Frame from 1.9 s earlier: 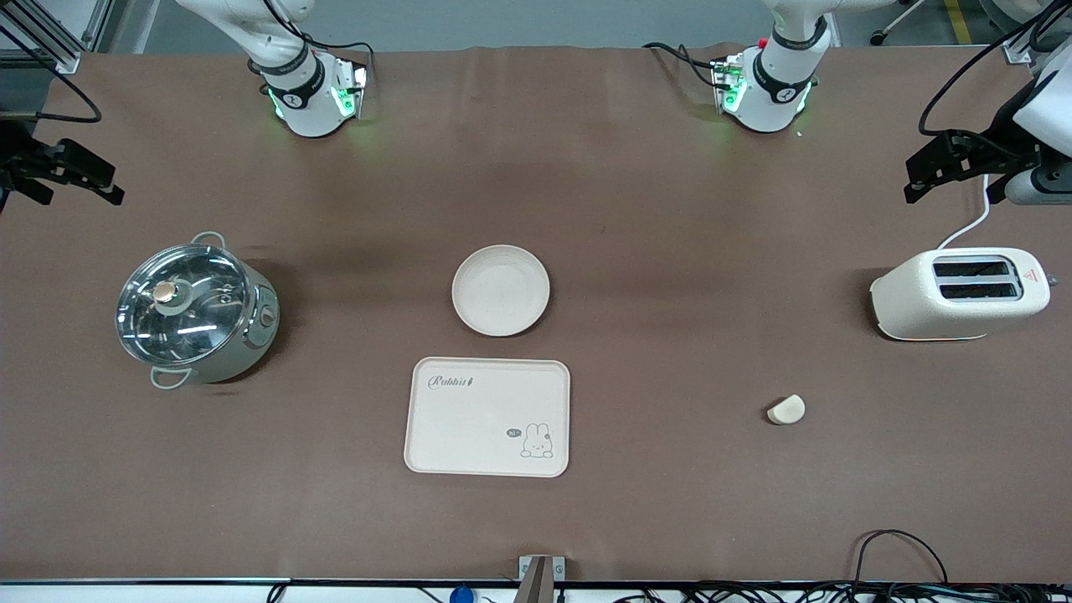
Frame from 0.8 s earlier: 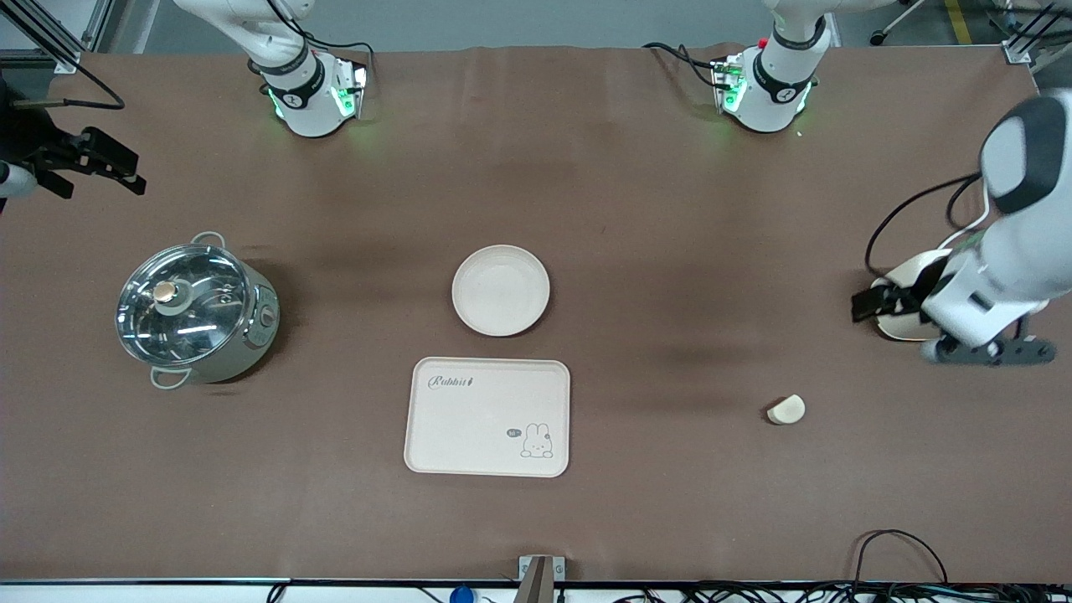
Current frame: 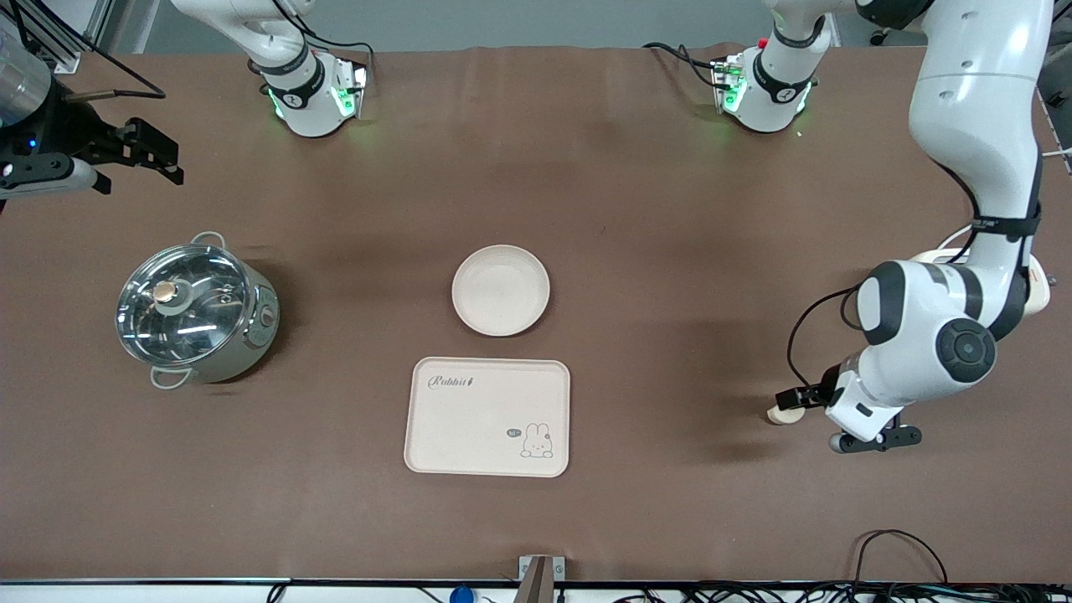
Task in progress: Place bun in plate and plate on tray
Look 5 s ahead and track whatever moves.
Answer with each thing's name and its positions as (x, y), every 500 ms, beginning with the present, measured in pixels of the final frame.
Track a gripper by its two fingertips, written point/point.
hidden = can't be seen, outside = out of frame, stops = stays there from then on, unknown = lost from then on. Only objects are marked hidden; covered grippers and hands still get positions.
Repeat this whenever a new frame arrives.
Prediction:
small white bun: (786, 409) (786, 409) (786, 409) (785, 409) (767, 402) (675, 368) hidden hidden hidden (509, 278) (509, 278)
robot's left gripper: (782, 406)/(828, 400) (773, 420)/(809, 413) (780, 417)/(802, 412) (783, 416)/(792, 414) (767, 407)/(770, 406) (669, 369)/(673, 368) (570, 312)/(573, 311) (499, 274)/(501, 273) (488, 286)/(507, 277) (523, 312)/(566, 286) (740, 359)/(794, 333)
robot's right gripper: (113, 188)/(180, 179) (122, 208)/(188, 199) (133, 214)/(198, 204) (137, 213)/(201, 204) (136, 213)/(200, 204) (133, 212)/(197, 203) (134, 213)/(197, 205) (157, 219)/(214, 213) (237, 245)/(283, 238) (345, 272)/(386, 265) (411, 283)/(450, 279)

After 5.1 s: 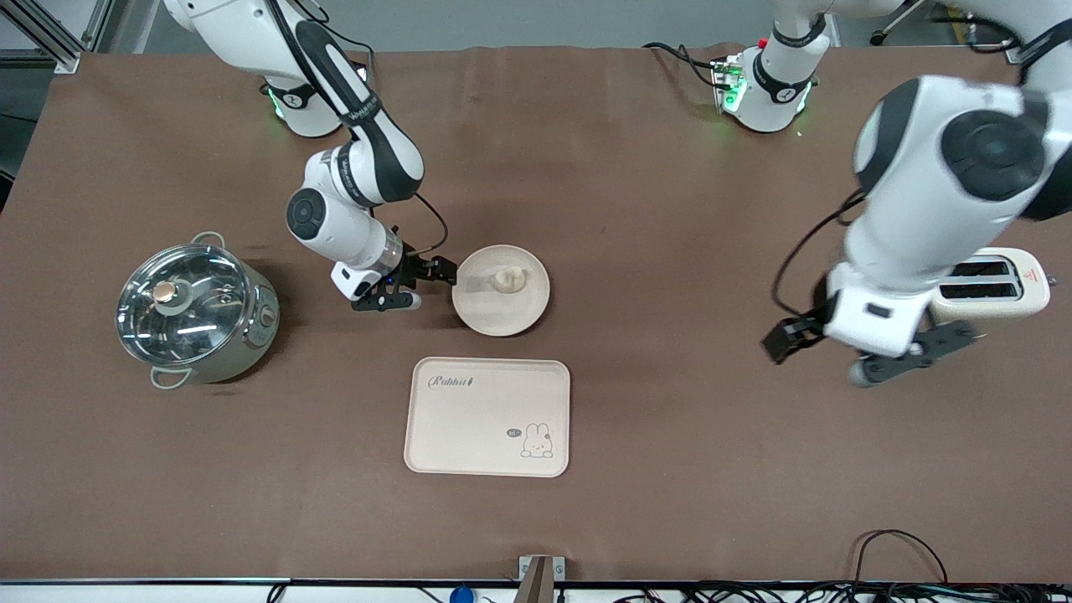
small white bun: (509, 278) (509, 278) (509, 278) (517, 278) (530, 283) (513, 345) (510, 382) (491, 397) stops
round cream plate: (501, 290) (501, 290) (501, 290) (508, 291) (521, 298) (501, 359) (500, 396) (481, 412) stops
robot's left gripper: (780, 357)/(838, 334) (907, 277)/(984, 266) (922, 193)/(999, 190) (910, 187)/(984, 184) (906, 199)/(978, 197) (902, 215)/(974, 213) (901, 223)/(972, 221) (902, 222)/(974, 220) stops
robot's right gripper: (415, 284)/(453, 280) (442, 280)/(468, 278) (452, 283)/(464, 282) (462, 286)/(463, 286) (475, 289)/(477, 289) (453, 360)/(455, 360) (453, 388)/(454, 388) (436, 399)/(441, 400) (435, 394)/(464, 397) (393, 387)/(425, 387) (292, 358)/(337, 352)

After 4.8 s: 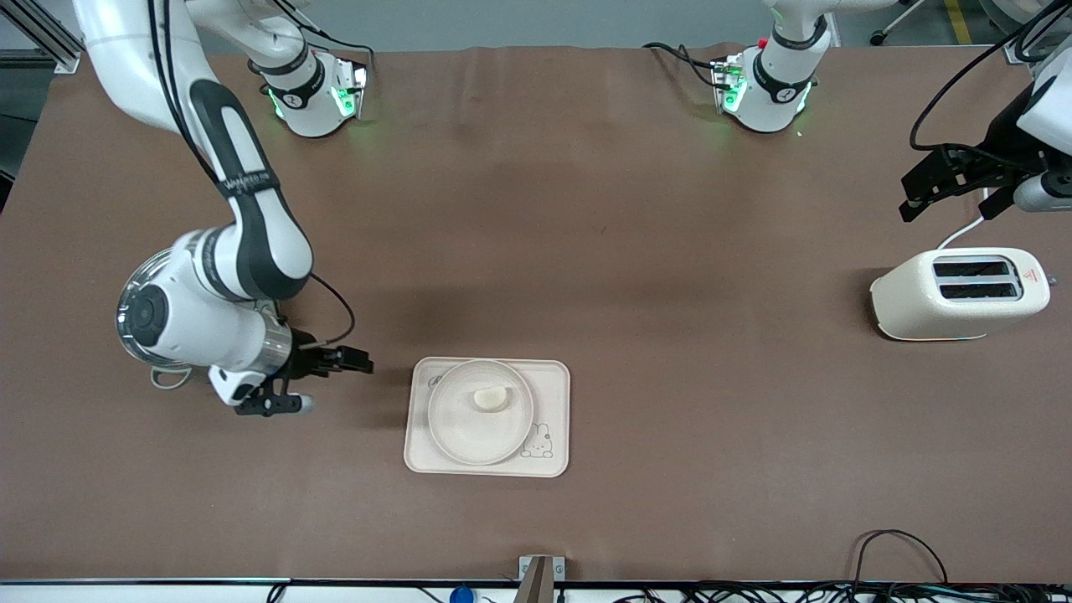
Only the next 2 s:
robot's left gripper: (905, 217)/(978, 215) (906, 215)/(979, 213) (903, 213)/(978, 212) (902, 211)/(978, 210) (888, 194)/(966, 197)
robot's right gripper: (328, 371)/(369, 368) (183, 313)/(239, 308) (57, 195)/(123, 195) (30, 181)/(101, 182) (41, 185)/(111, 185)

